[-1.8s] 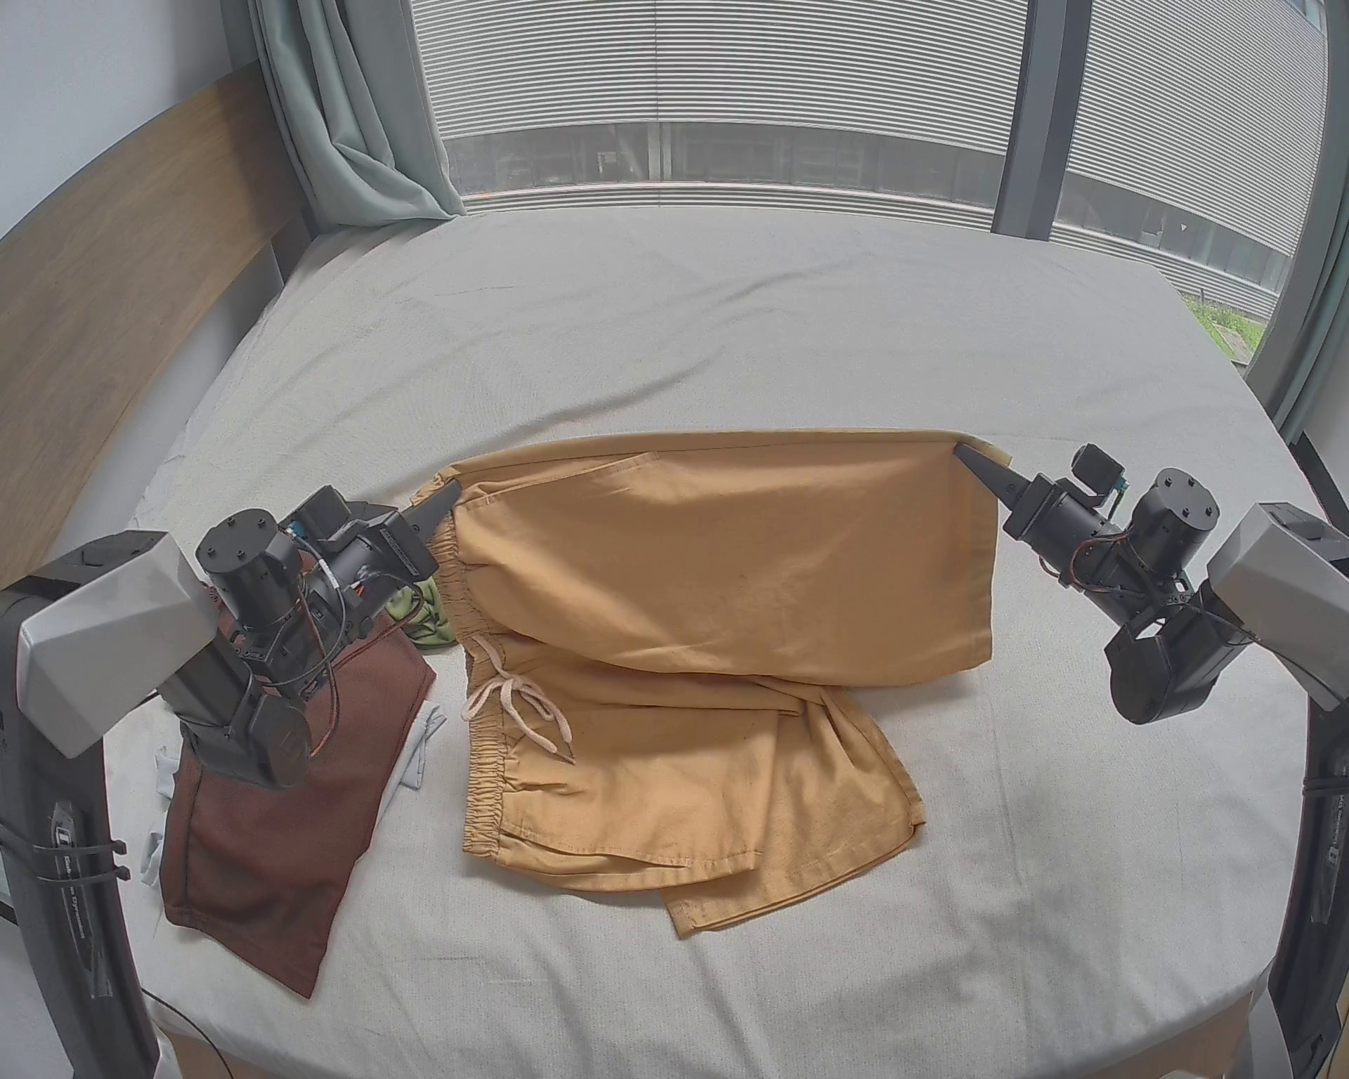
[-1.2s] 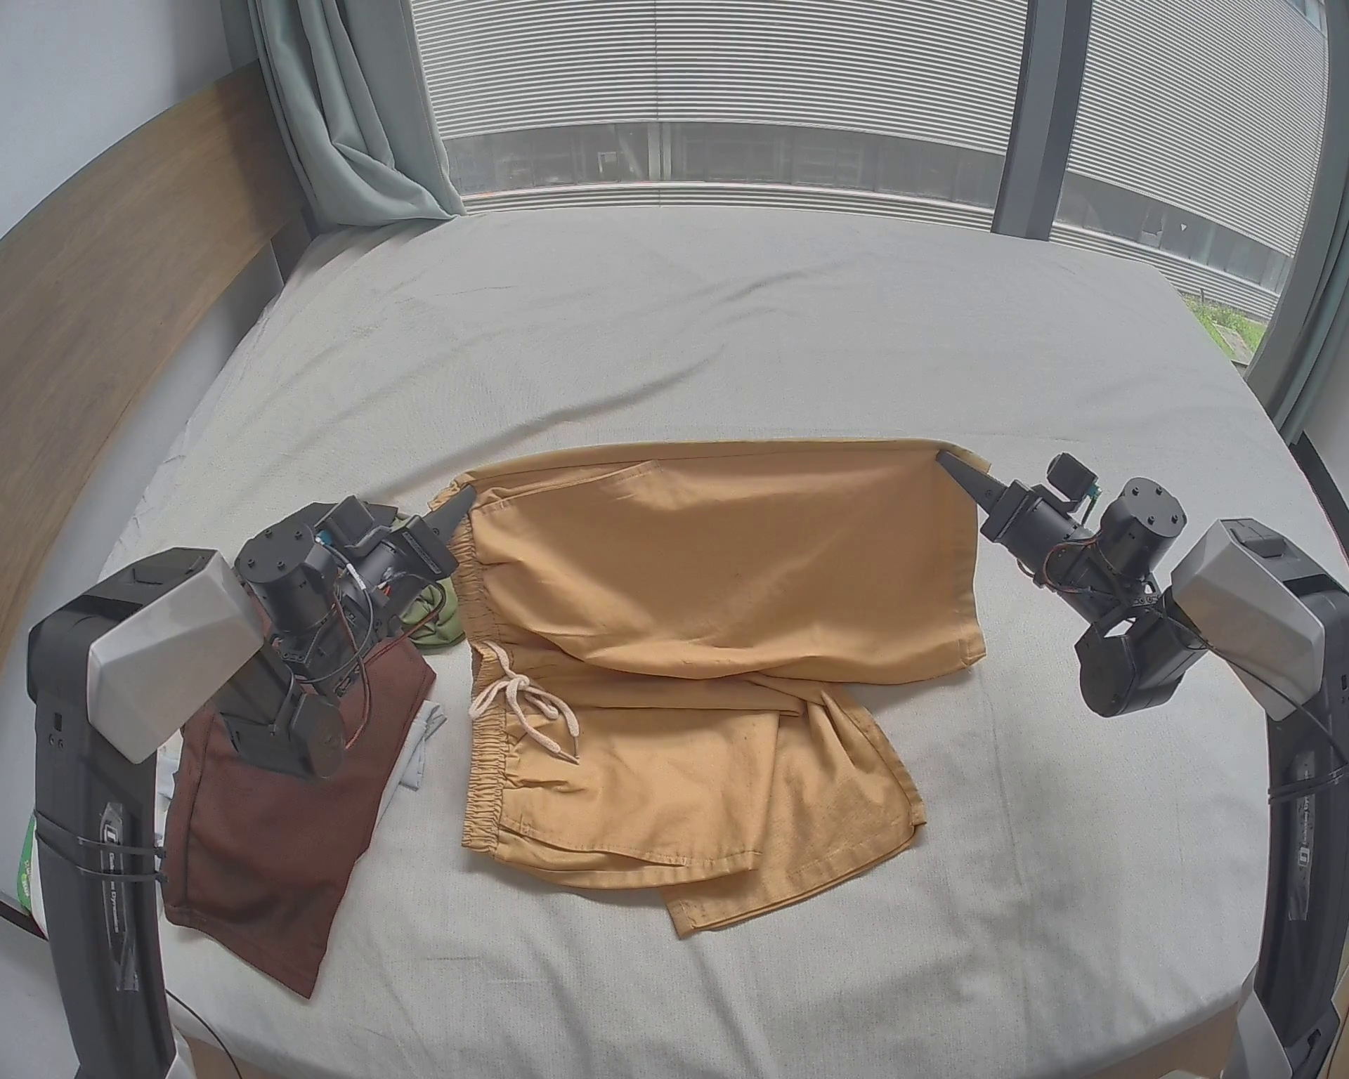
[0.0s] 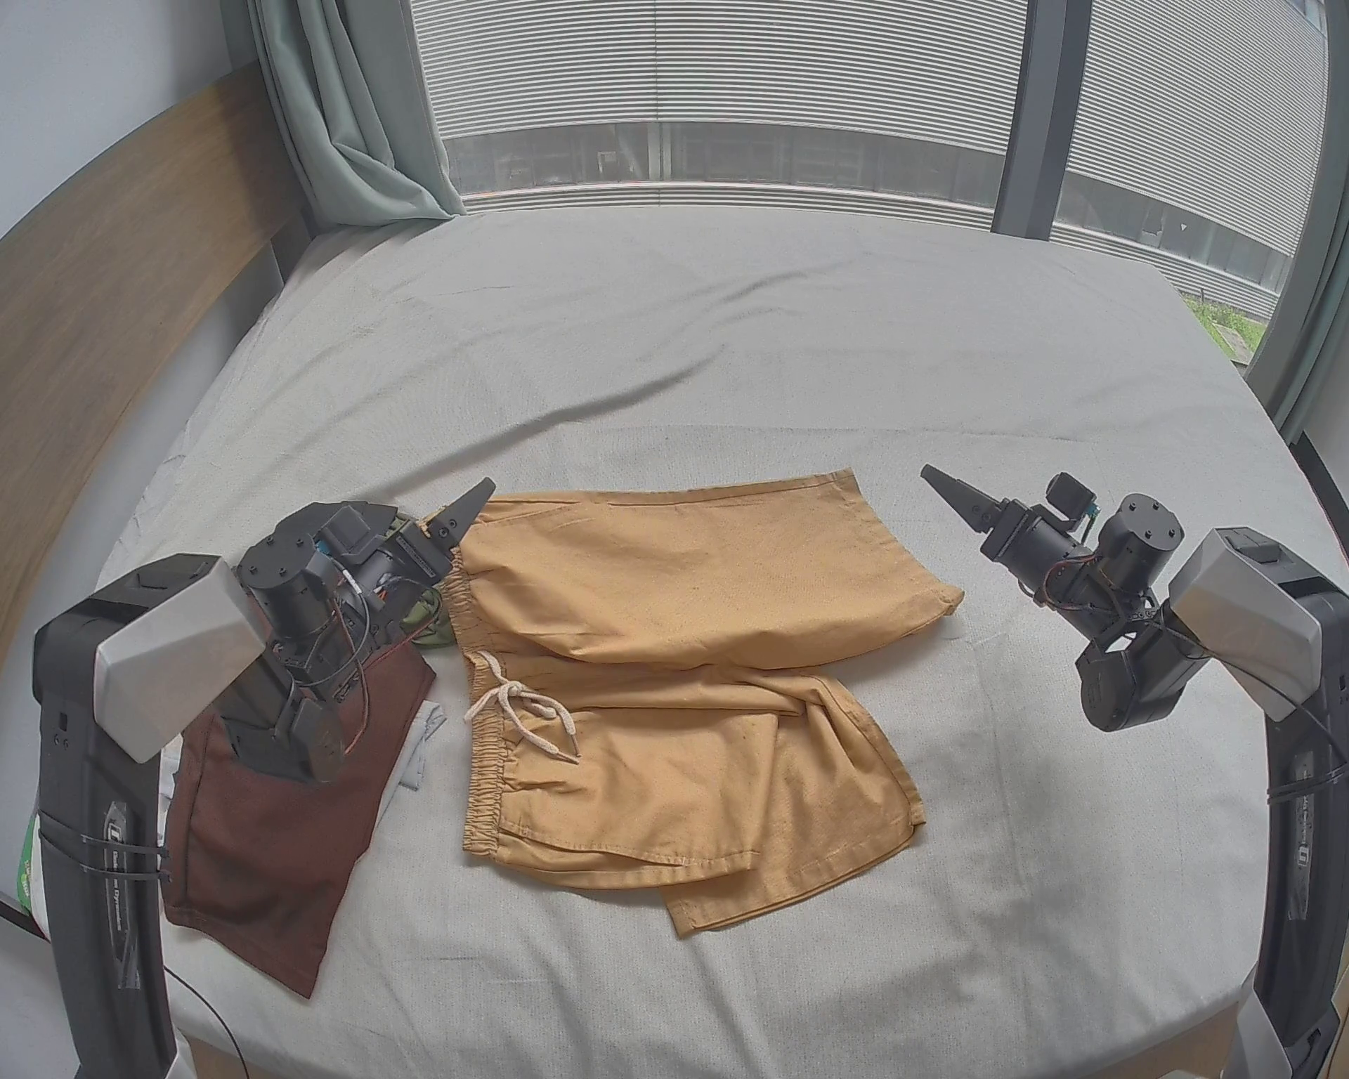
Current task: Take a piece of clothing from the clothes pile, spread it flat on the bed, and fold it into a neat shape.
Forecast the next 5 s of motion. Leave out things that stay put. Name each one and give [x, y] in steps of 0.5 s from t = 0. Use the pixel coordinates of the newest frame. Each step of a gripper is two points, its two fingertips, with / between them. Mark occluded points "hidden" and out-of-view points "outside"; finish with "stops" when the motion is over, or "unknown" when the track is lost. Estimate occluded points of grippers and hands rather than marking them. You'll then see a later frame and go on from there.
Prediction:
robot's left gripper: [445, 522]/[489, 489] [414, 551]/[458, 514] [386, 565]/[428, 533] [375, 615]/[425, 611] [384, 674]/[444, 692] [399, 715]/[460, 736] [405, 726]/[467, 748] [410, 729]/[471, 751] stops
robot's right gripper: [928, 469]/[959, 483] [930, 521]/[964, 534] [943, 554]/[978, 564] [941, 629]/[980, 625] [940, 668]/[979, 660] [927, 705]/[969, 694] [914, 743]/[959, 734] [904, 778]/[950, 772] [888, 815]/[937, 805] [909, 814]/[912, 813] [922, 800]/[924, 800]

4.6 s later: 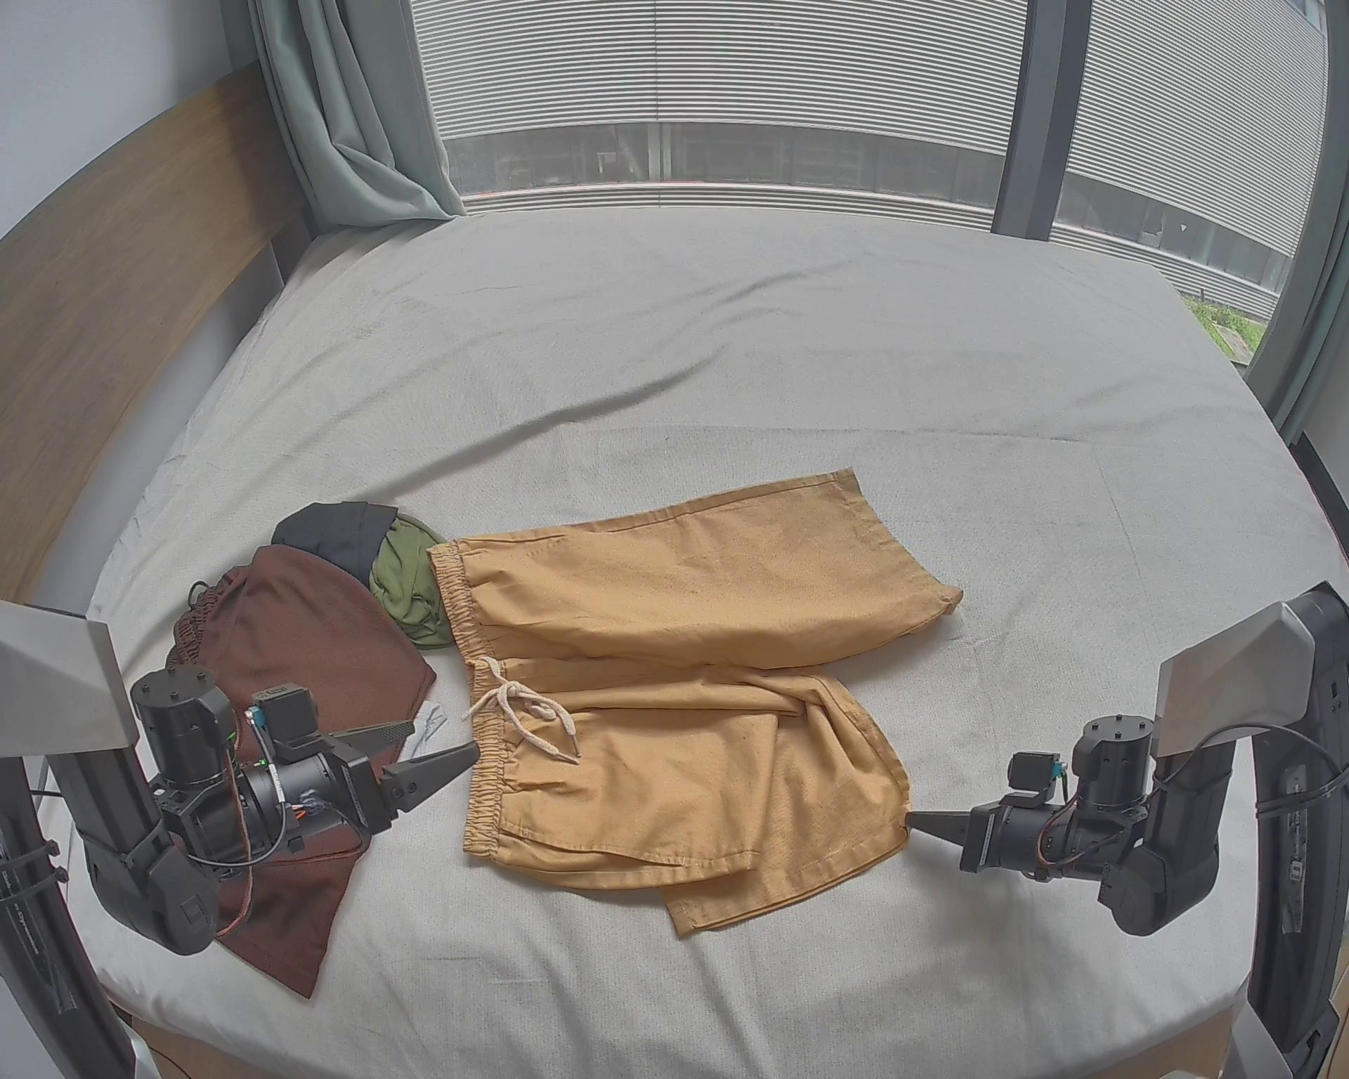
robot's right gripper: [909, 815]/[912, 814] [932, 785]/[934, 785] [964, 720]/[966, 720] [975, 659]/[978, 659] [968, 646]/[970, 646] [942, 650]/[983, 650] [924, 755]/[974, 731] [902, 842]/[952, 808] [884, 872]/[933, 842] [866, 885]/[915, 860] [855, 878]/[899, 860]

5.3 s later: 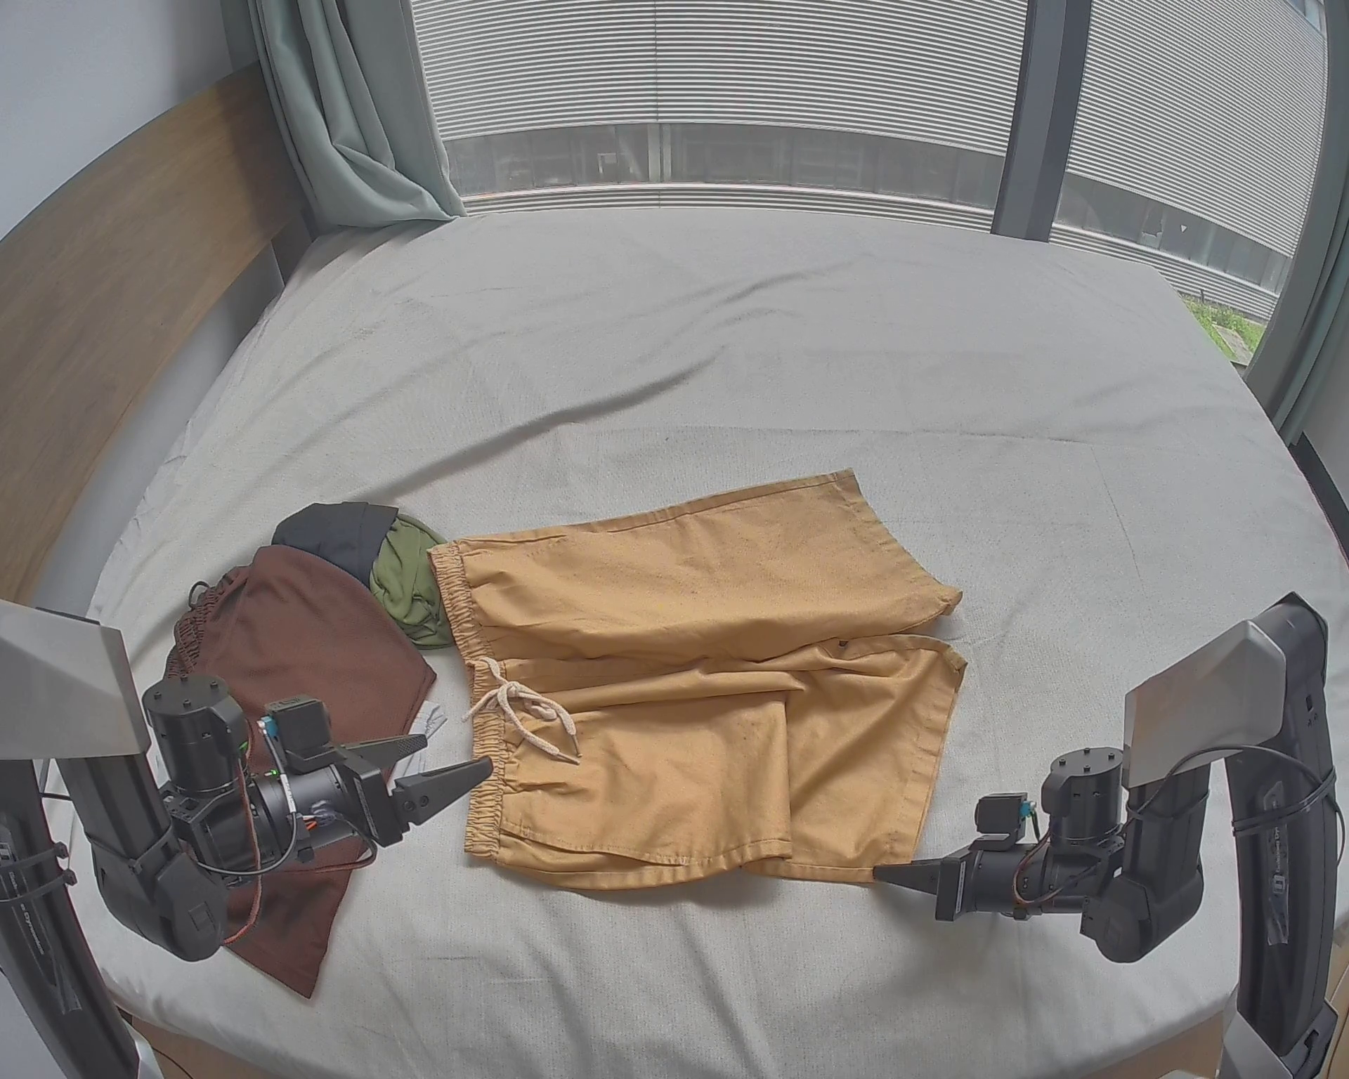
tan drawstring shorts: [702, 683] [706, 684] [710, 684] [715, 685] [715, 685] [715, 685] [715, 685] [715, 685] [716, 694] [717, 706] [717, 715]
robot's left gripper: [426, 742]/[489, 767] [424, 742]/[487, 767] [425, 751]/[487, 774] [425, 777]/[485, 796] [438, 815]/[496, 831] [450, 833]/[508, 847] [472, 837]/[530, 846] [505, 846]/[512, 847] [487, 846]/[491, 847] [467, 856]/[471, 857] [464, 877]/[468, 878]
robot's right gripper: [877, 868]/[880, 867] [905, 860]/[908, 859] [957, 846]/[960, 845] [959, 841]/[961, 840] [958, 839]/[961, 838] [957, 840]/[959, 839] [955, 840]/[958, 839] [958, 840]/[960, 839] [963, 860]/[966, 859] [976, 887]/[979, 886] [981, 902]/[983, 900]

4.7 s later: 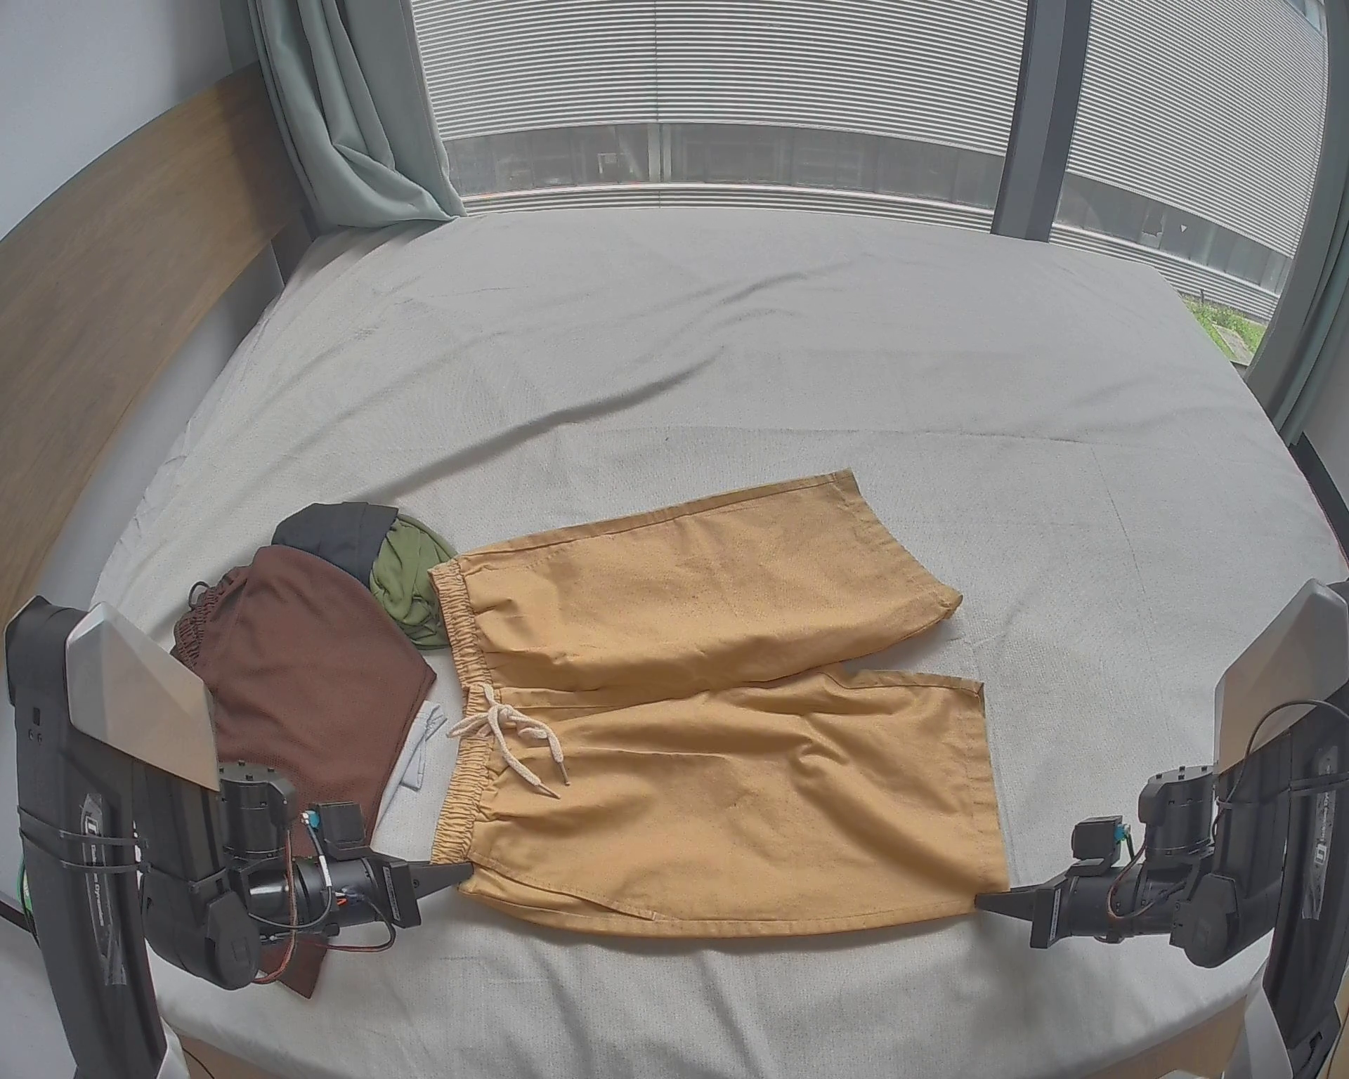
robot's left gripper: [464, 870]/[469, 871] [461, 875]/[473, 877] [444, 868]/[502, 882] [459, 877]/[487, 885] [473, 885]/[477, 886] [473, 884]/[477, 886] [465, 884]/[468, 885] [446, 901]/[450, 903] [445, 896]/[448, 898] [452, 850]/[455, 851] [452, 823]/[456, 824]
robot's right gripper: [979, 897]/[982, 895] [978, 902]/[987, 897] [951, 908]/[1002, 882] [948, 908]/[1000, 881] [943, 909]/[991, 881] [966, 908]/[975, 902] [972, 920]/[975, 918] [976, 922]/[979, 920] [975, 911]/[978, 908] [981, 869]/[983, 867] [984, 837]/[986, 835]

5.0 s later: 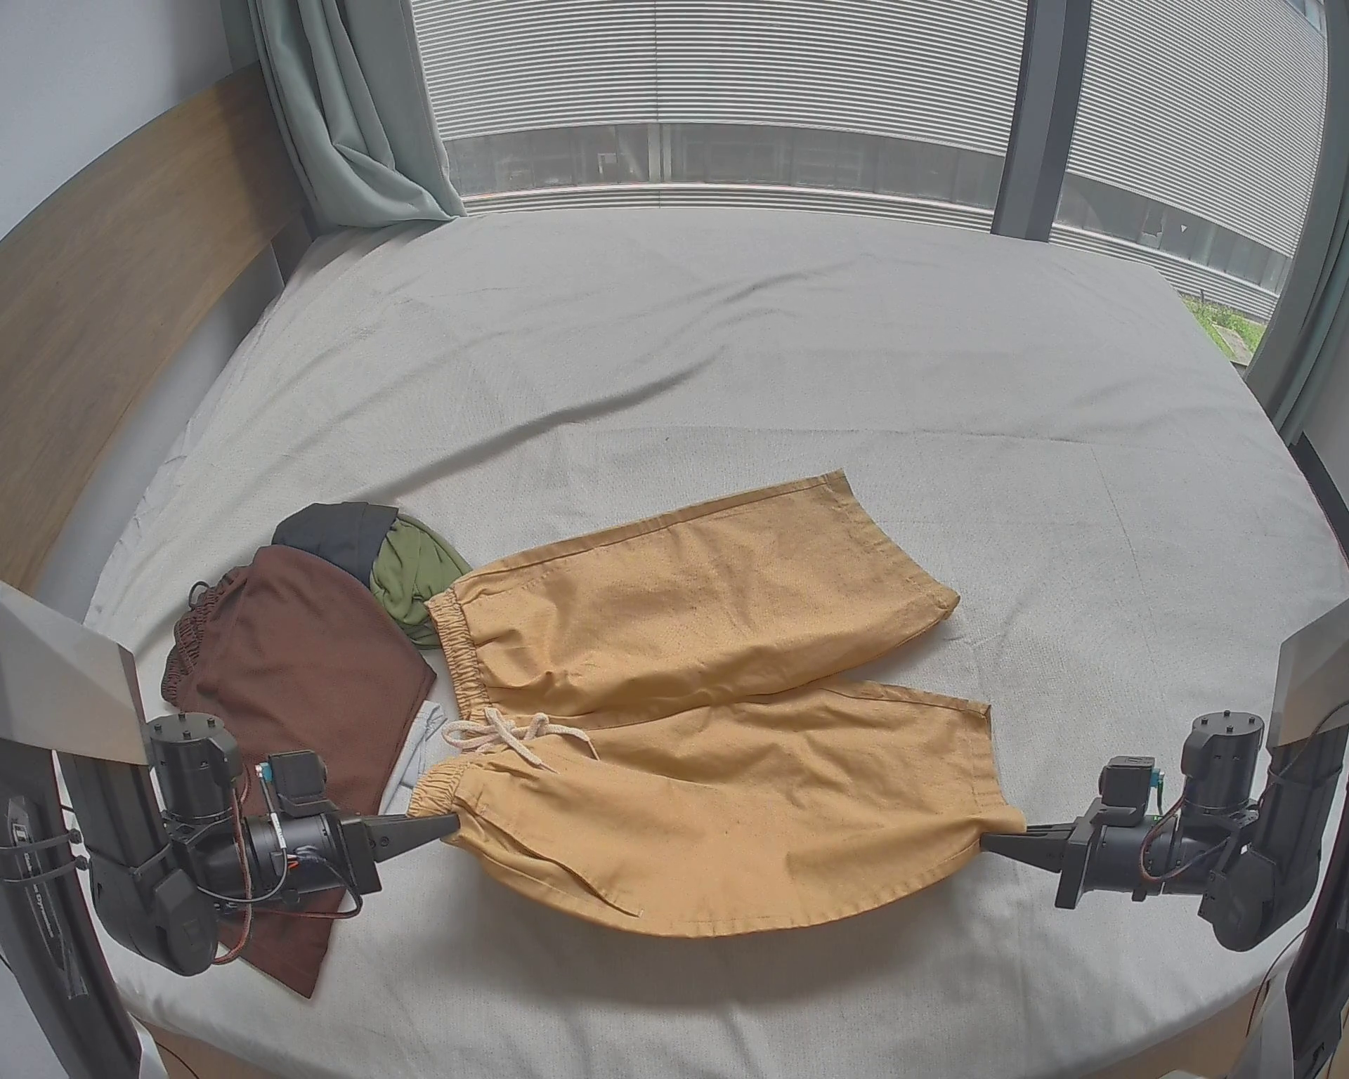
tan drawstring shorts: [715, 710] [714, 694] [710, 674] [703, 651] [700, 639] [700, 635] [705, 627] [715, 620] [718, 609] [717, 601] [714, 599]
robot's left gripper: [452, 823]/[456, 824] [447, 788]/[451, 789] [438, 757]/[441, 756] [433, 736]/[436, 735] [432, 714]/[435, 713] [439, 709]/[443, 708] [439, 705]/[442, 704] [439, 685]/[443, 683] [435, 659]/[439, 657] [433, 631]/[436, 628] [433, 611]/[436, 608]
robot's right gripper: [984, 837]/[986, 835] [995, 803]/[998, 801] [995, 753]/[997, 751] [1006, 703]/[1008, 701] [1006, 663]/[1008, 662] [1009, 639]/[1011, 638] [1013, 600]/[1014, 599] [998, 538]/[999, 538] [969, 467]/[970, 468] [943, 447]/[945, 448] [919, 433]/[921, 435]

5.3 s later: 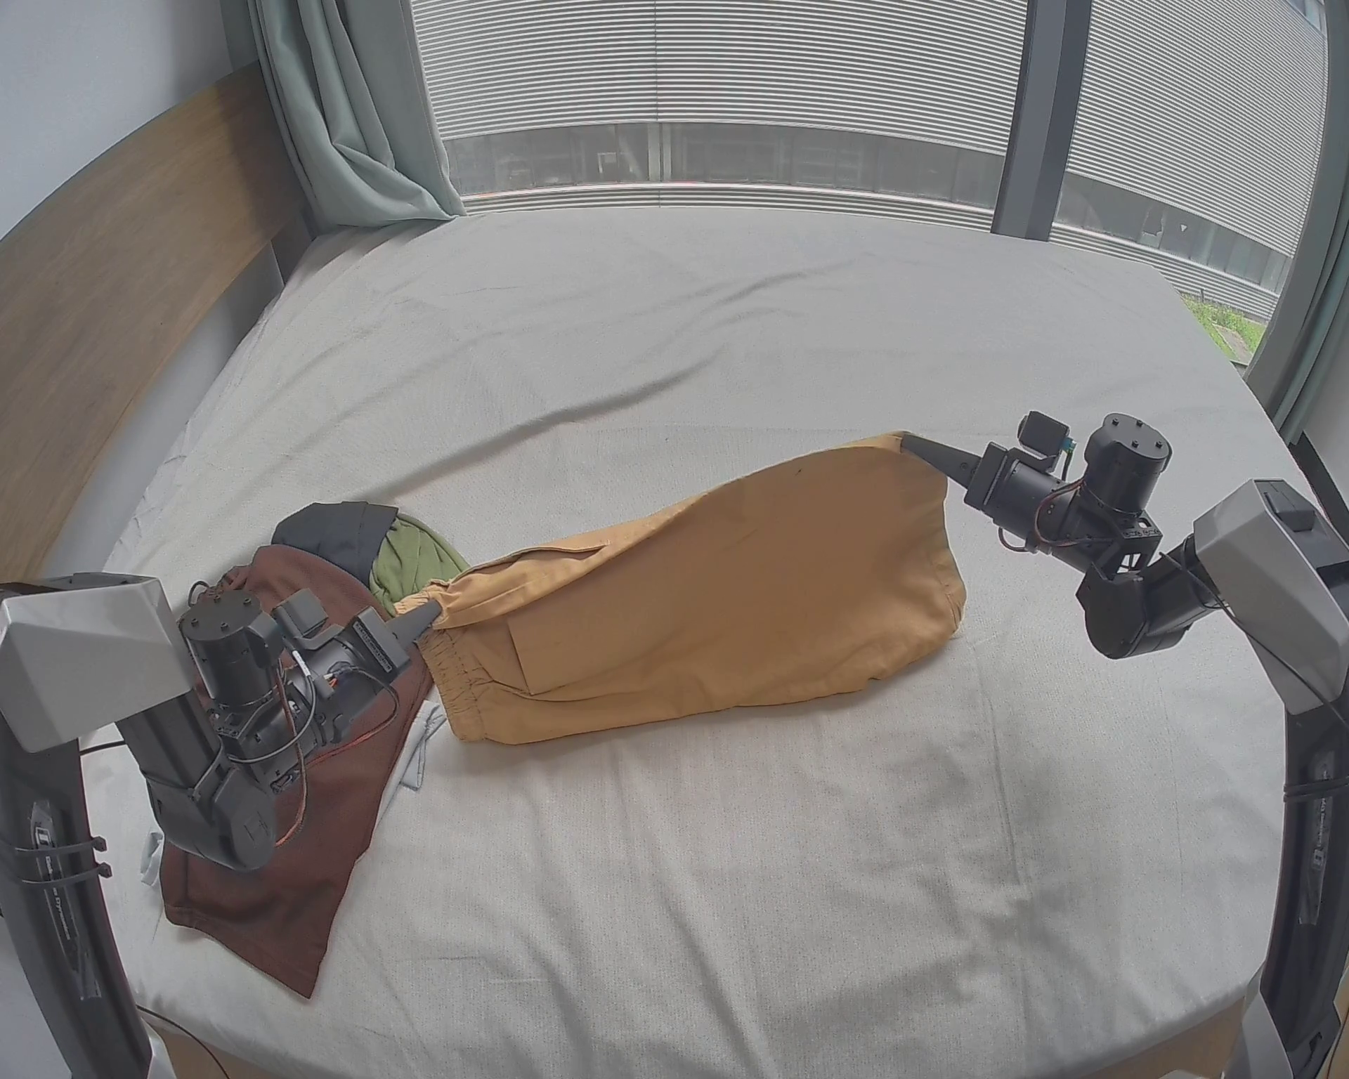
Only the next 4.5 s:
robot's left gripper: [432, 613]/[436, 610] [428, 618]/[431, 615] [404, 624]/[446, 584] [404, 622]/[449, 579] [426, 629]/[480, 595] [443, 648]/[506, 626] [436, 651]/[508, 644] [421, 650]/[502, 660] stops
robot's right gripper: [907, 439]/[909, 440] [894, 449]/[896, 450] [881, 443]/[910, 461] [885, 491]/[917, 505] [868, 570]/[909, 574] [844, 636]/[900, 635] [840, 660]/[904, 662] [837, 675]/[899, 680] [826, 667]/[886, 680] [803, 674]/[862, 685]

